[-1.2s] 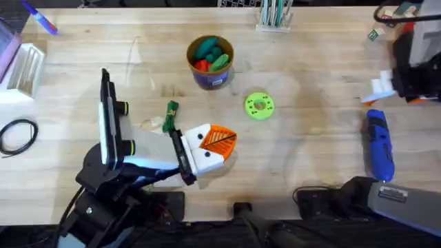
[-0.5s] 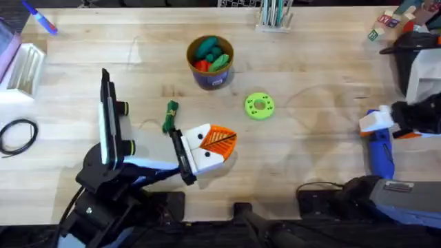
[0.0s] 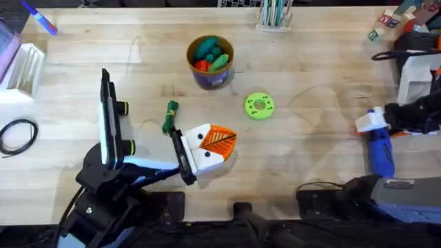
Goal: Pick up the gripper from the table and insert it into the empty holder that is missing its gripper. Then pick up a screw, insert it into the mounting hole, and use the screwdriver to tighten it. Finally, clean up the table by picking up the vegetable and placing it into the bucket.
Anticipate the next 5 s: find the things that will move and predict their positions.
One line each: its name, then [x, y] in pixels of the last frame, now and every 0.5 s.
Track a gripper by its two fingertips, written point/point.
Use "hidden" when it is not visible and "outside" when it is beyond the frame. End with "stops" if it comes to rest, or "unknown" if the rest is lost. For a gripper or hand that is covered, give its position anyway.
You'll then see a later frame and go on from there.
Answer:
blue electric screwdriver: [380, 145] [378, 141] [362, 85] [302, 55] [221, 49] [199, 56] [194, 60] [192, 63] [191, 67] stops
right gripper: [358, 133]/[391, 136] [365, 123]/[388, 128] [351, 69]/[370, 66] [289, 40]/[309, 28] [203, 34]/[227, 13] [178, 48]/[201, 24] [172, 57]/[194, 32] [170, 60]/[192, 33] [170, 64]/[191, 37] stops

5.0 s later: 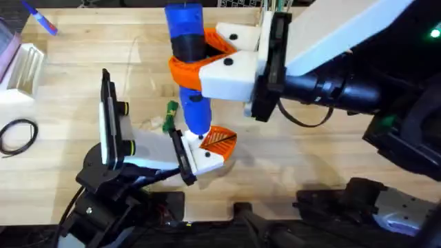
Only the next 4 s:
blue electric screwdriver: [191, 68] [199, 55] [253, 46] [296, 67] hidden [303, 76] stops
left gripper: [236, 134]/[237, 136] [235, 131]/[236, 134] [235, 131]/[236, 134] [235, 131]/[236, 134] [232, 128]/[238, 139] [223, 113]/[241, 140] [209, 106]/[224, 134] [195, 109]/[193, 126] [182, 111]/[163, 118]
right gripper: [170, 64]/[191, 38] [177, 45]/[201, 21] [236, 37]/[256, 18] [287, 67]/[295, 53] [294, 92]/[295, 64] [286, 92]/[295, 56] [281, 89]/[298, 54] stops

